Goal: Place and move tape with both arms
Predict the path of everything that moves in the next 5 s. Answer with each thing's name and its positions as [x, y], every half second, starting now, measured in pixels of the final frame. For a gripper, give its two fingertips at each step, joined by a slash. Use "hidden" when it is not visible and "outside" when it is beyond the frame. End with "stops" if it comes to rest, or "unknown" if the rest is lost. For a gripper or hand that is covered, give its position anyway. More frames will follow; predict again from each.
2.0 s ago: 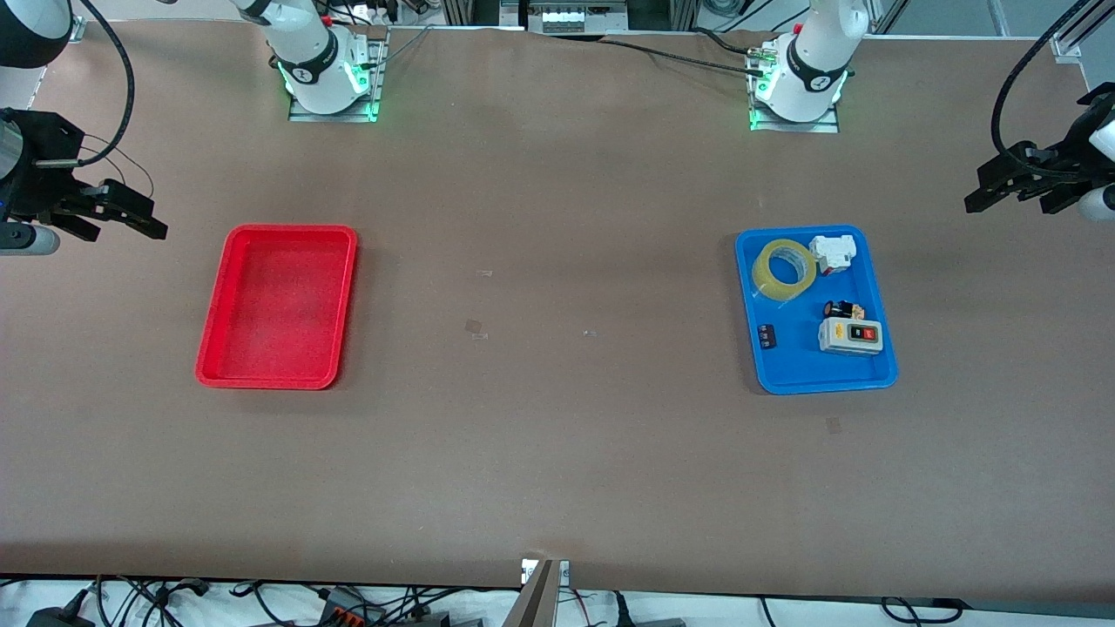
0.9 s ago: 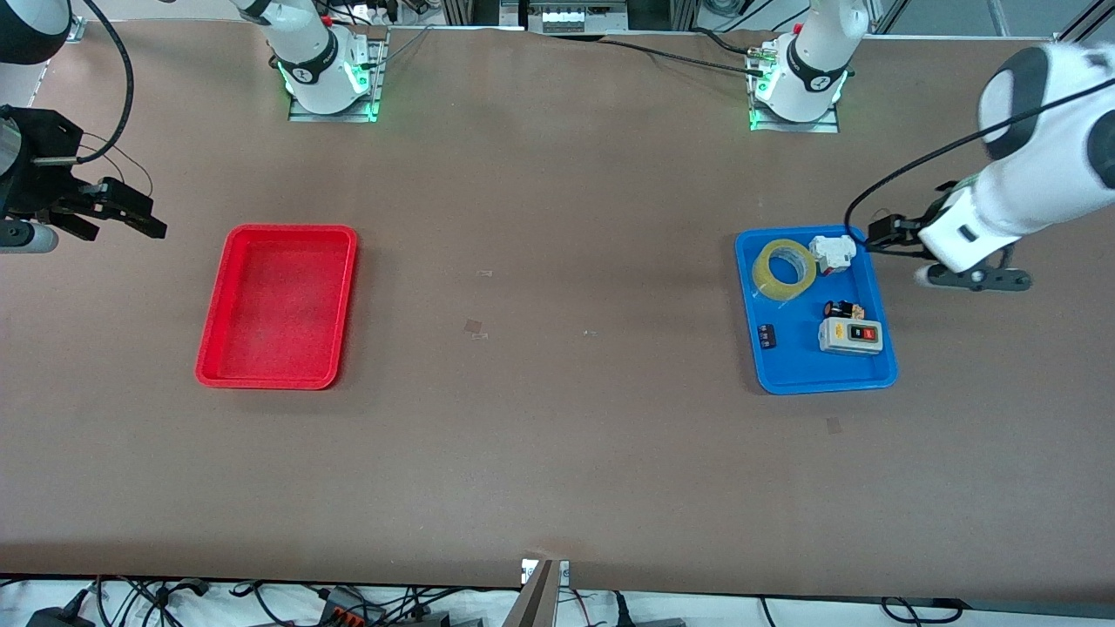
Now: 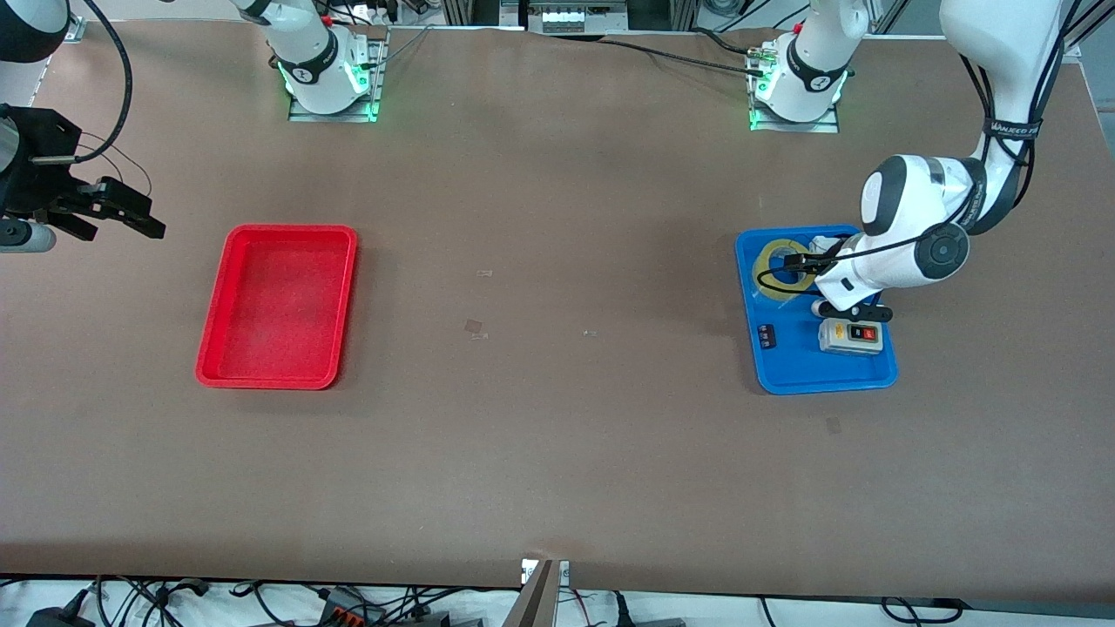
yellow tape roll: [784, 270] [779, 268] [719, 280] [650, 294] [566, 303] [554, 302] [552, 301] [552, 301] [552, 301] [552, 301] [543, 312]
robot's left gripper: [789, 267]/[833, 270] [793, 267]/[812, 269] [812, 272]/[821, 273] [718, 290]/[727, 288] [582, 291]/[591, 287] [570, 310]/[603, 294] [717, 326]/[764, 301] [842, 263]/[899, 254] [919, 197]/[986, 203] [974, 227]/[1053, 236] [990, 218]/[1068, 225]
robot's right gripper: [83, 229]/[151, 229] [83, 229]/[151, 229] [83, 229]/[151, 229] [82, 229]/[150, 229] [82, 229]/[149, 229] [84, 231]/[151, 231] [140, 249]/[200, 246] [312, 289]/[364, 275] [462, 299]/[510, 293] [496, 299]/[541, 296] [510, 302]/[528, 302]

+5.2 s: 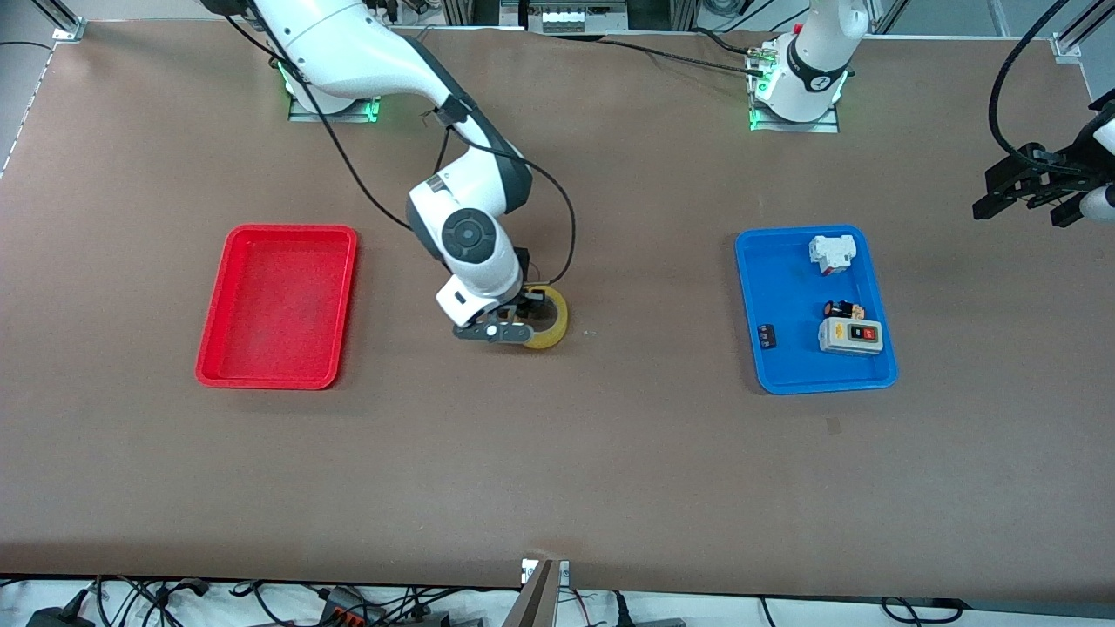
yellow tape roll: [538, 317] [403, 329] [294, 313] [275, 303] stops
robot's left gripper: [984, 211]/[1061, 218] [978, 208]/[1055, 216] [976, 208]/[1051, 215] [979, 212]/[1054, 219] [964, 223]/[1037, 232] [964, 223]/[1037, 232] [964, 223]/[1037, 232] [964, 223]/[1036, 231] [946, 211]/[1018, 218] stops
robot's right gripper: [507, 311]/[517, 311] [360, 329]/[371, 331] [246, 304]/[255, 305] [243, 295]/[259, 297] [152, 285]/[206, 289] [62, 277]/[130, 279] [63, 285]/[134, 286] [46, 289]/[118, 291] [79, 270]/[146, 272] [86, 236]/[152, 237] [84, 237]/[151, 238]

